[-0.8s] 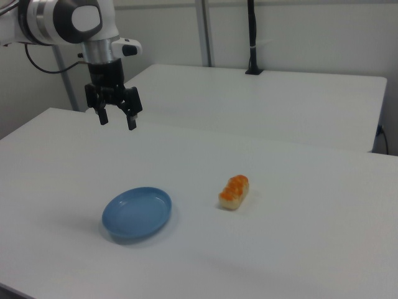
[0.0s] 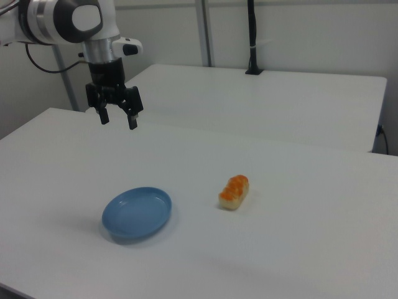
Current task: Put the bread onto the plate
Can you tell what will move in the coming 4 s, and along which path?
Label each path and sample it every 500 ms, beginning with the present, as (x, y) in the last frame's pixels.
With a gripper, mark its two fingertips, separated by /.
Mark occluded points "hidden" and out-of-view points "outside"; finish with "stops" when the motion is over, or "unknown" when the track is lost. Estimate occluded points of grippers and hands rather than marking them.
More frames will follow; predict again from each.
orange-topped bread roll: (234, 192) (234, 192) (234, 192) (217, 187) (190, 178) (163, 169) (150, 183) (138, 200) (128, 214)
gripper: (134, 128)/(109, 123) (177, 134)/(151, 129) (243, 170)/(217, 167) (249, 190)/(225, 187) (242, 182)/(230, 181) (178, 166)/(165, 164) (142, 192)/(128, 191) (147, 193)/(121, 189) (134, 142)/(108, 137)

